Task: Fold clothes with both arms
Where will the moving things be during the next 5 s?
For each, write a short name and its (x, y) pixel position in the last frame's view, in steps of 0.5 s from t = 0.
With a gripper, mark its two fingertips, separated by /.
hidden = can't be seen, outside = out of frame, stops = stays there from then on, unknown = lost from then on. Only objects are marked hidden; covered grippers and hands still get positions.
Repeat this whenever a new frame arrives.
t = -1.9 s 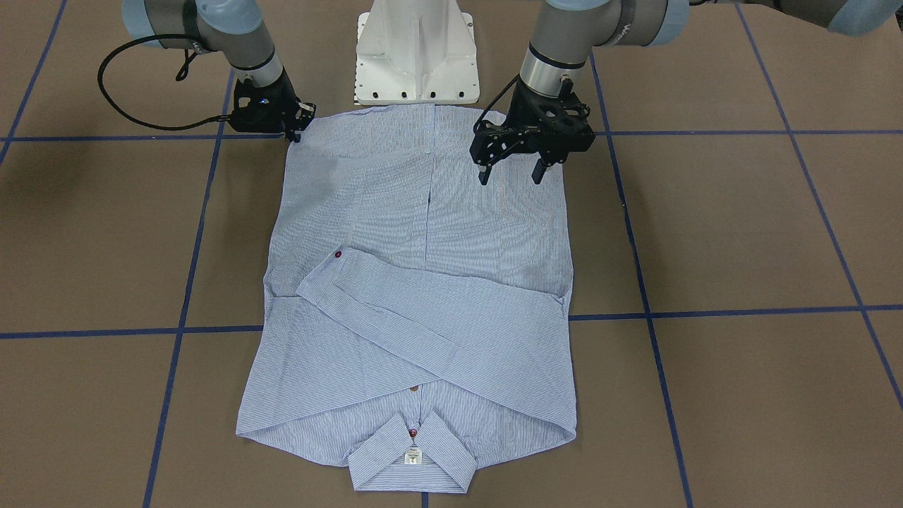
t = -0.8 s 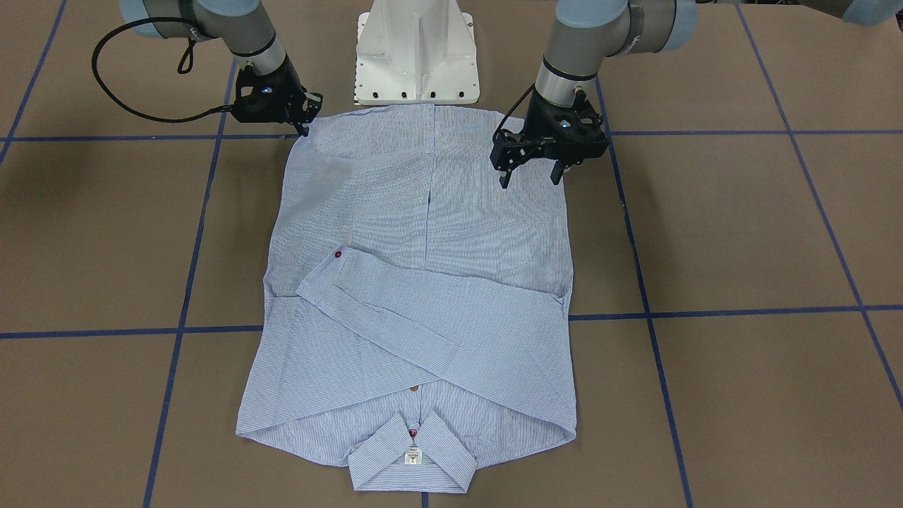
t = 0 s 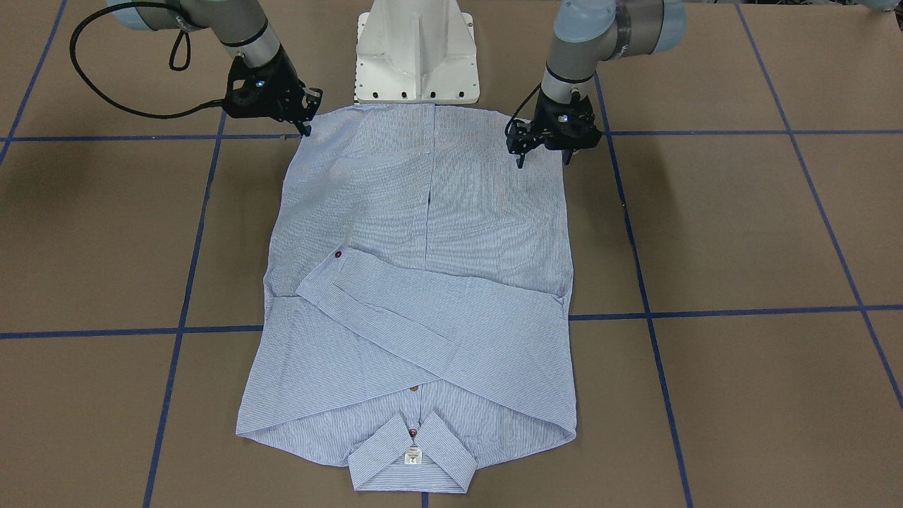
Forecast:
robot's left gripper: (563, 163)/(521, 165) (579, 158)/(540, 157) (576, 150)/(538, 149) (569, 149)/(530, 149) (568, 150)/(531, 150) (570, 150)/(534, 151) (569, 151)/(537, 152) (566, 152)/(540, 152) (565, 151)/(540, 152) (561, 152)/(543, 152) (556, 151)/(545, 151)

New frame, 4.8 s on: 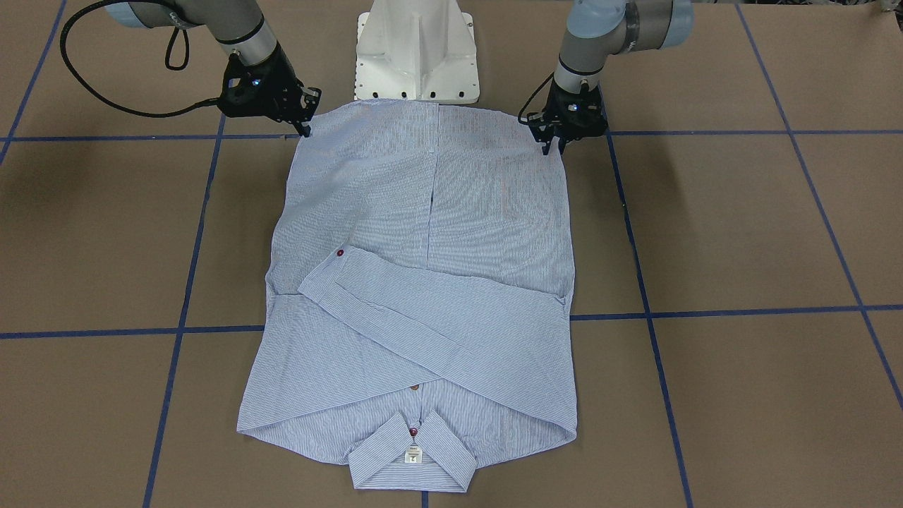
robot's left gripper: (558, 151)/(545, 152) (551, 144)/(550, 144) (550, 129)/(549, 129) (555, 134)/(554, 134) (558, 139)/(558, 139) (554, 141)/(554, 141) (557, 145)/(557, 144) (565, 152)/(564, 152) (563, 149)/(563, 149) (557, 122)/(556, 122) (547, 98)/(546, 98)
robot's right gripper: (307, 135)/(306, 135) (306, 133)/(305, 133) (298, 134)/(298, 134) (292, 139)/(291, 139) (285, 143)/(284, 143) (278, 143)/(278, 143) (276, 143)/(276, 143) (271, 144)/(271, 144) (271, 141)/(270, 141) (270, 123)/(269, 123) (264, 86)/(263, 86)

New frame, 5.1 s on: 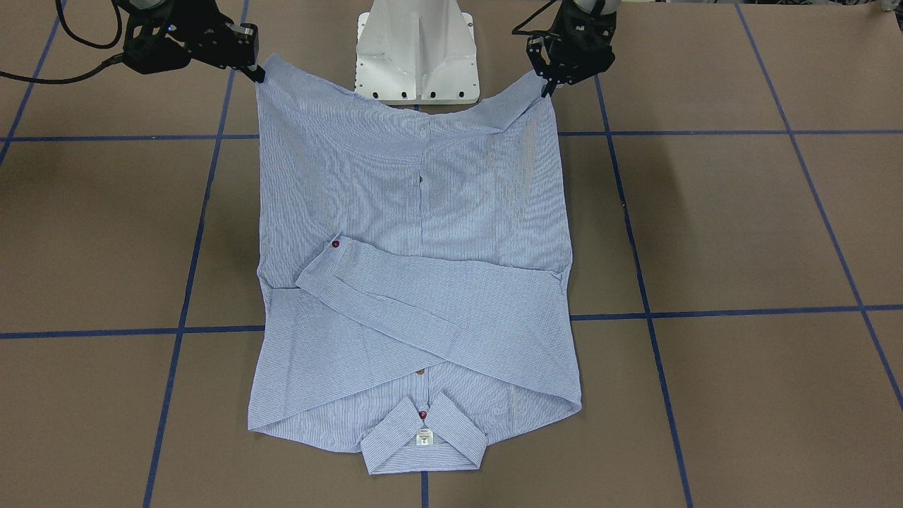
light blue striped shirt: (416, 274) (411, 238) (406, 206) (405, 211) (405, 222) (406, 235) (407, 250) (409, 265) (409, 272) stops
robot's left gripper: (546, 96)/(545, 96) (534, 69)/(533, 69) (528, 33)/(527, 32) (520, 48)/(520, 48) (528, 76)/(527, 76) (531, 108)/(530, 107) (538, 139)/(538, 139) (554, 164)/(554, 164) (551, 178)/(550, 178) (562, 197)/(562, 197) (555, 232)/(555, 232)
robot's right gripper: (263, 82)/(263, 82) (251, 52)/(251, 53) (253, 36)/(252, 36) (248, 52)/(248, 52) (246, 85)/(246, 85) (242, 118)/(241, 118) (242, 158)/(241, 158) (242, 182)/(242, 182) (241, 201)/(241, 201) (239, 214)/(238, 214) (245, 243)/(245, 243)

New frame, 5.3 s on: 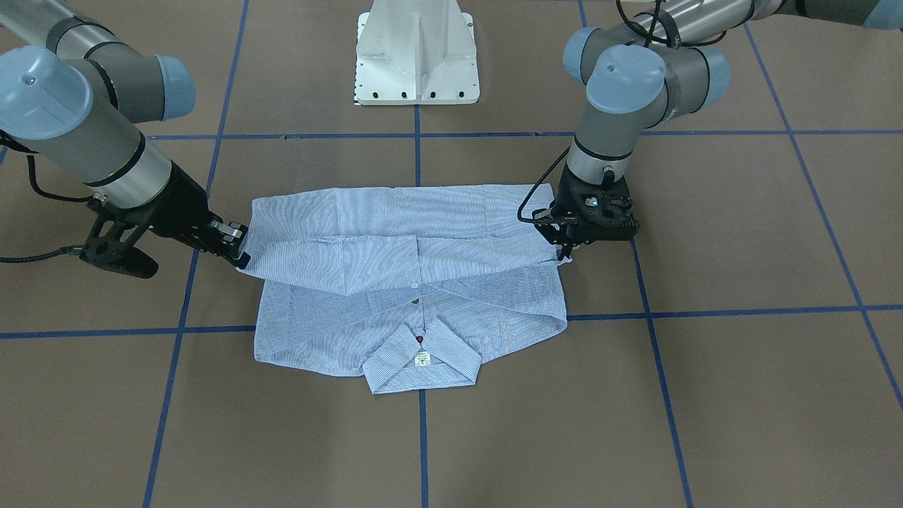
robot's left gripper: (562, 256)/(561, 256) (565, 269)/(565, 269) (566, 273)/(565, 273) (567, 277)/(566, 277) (573, 278)/(561, 277) (598, 261)/(550, 261) (602, 236)/(547, 237) stops
robot's right gripper: (246, 262)/(246, 262) (248, 283)/(248, 283) (251, 291)/(251, 291) (255, 304)/(254, 304) (254, 308)/(252, 307) (268, 287)/(229, 283) (275, 238)/(227, 235) (283, 223)/(237, 220) (292, 218)/(250, 216) (281, 221)/(266, 220) (279, 222)/(264, 222)

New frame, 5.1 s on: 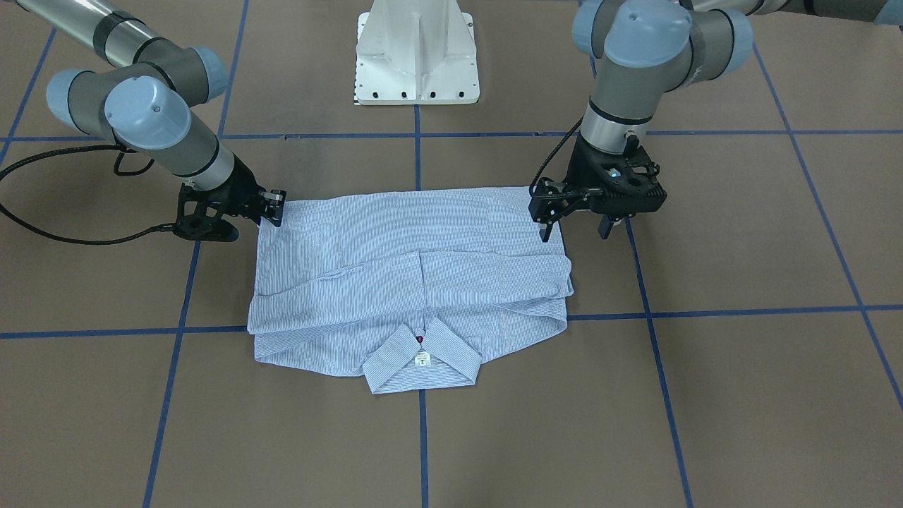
light blue striped shirt: (411, 281) (398, 268) (385, 256) (369, 240) (347, 215) (331, 201) (315, 186) stops
robot's left gripper: (600, 236)/(546, 238) (597, 236)/(544, 238) (600, 238)/(546, 240) (599, 238)/(545, 241) (592, 236)/(538, 238) (579, 229)/(526, 231) (566, 214)/(514, 215) (512, 163)/(467, 167) (478, 119)/(439, 128) (479, 126)/(441, 136) (479, 136)/(442, 148)
robot's right gripper: (279, 222)/(264, 222) (273, 217)/(273, 217) (264, 184)/(264, 184) (252, 133)/(252, 133) (230, 94)/(230, 94) (209, 76)/(208, 76) (239, 82)/(220, 78) (271, 101)/(228, 99) (263, 112)/(219, 115) stops

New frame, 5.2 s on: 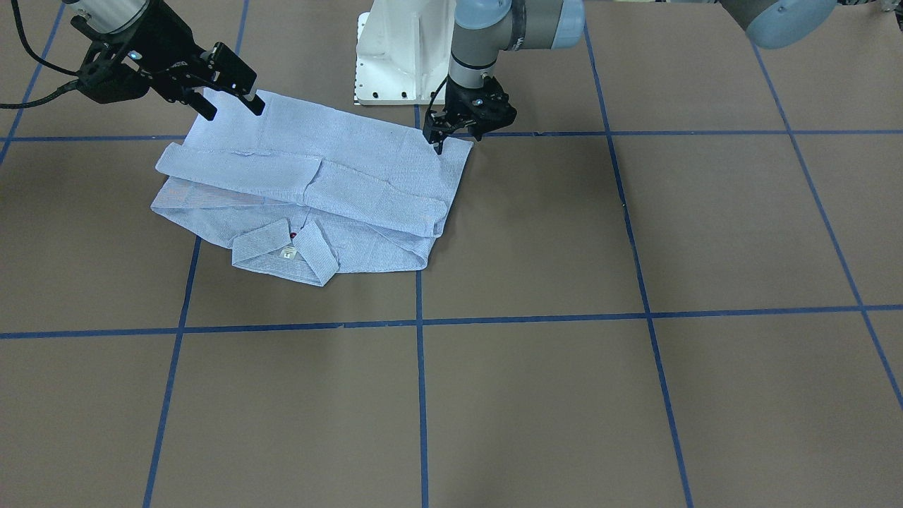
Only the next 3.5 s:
light blue striped shirt: (315, 186) (315, 186) (315, 186) (316, 188) (323, 195) (330, 201) (340, 215) (357, 244)
robot's left gripper: (475, 139)/(439, 151) (472, 143)/(439, 155) (475, 143)/(442, 155) (470, 147)/(448, 156) (458, 138)/(458, 138) (470, 155)/(469, 155) (483, 226)/(483, 227) (486, 314)/(485, 314)
robot's right gripper: (262, 112)/(217, 117) (262, 113)/(217, 117) (262, 113)/(217, 118) (262, 113)/(217, 118) (261, 114)/(216, 119) (259, 116)/(215, 120) (258, 121)/(213, 124) (255, 130)/(211, 133)

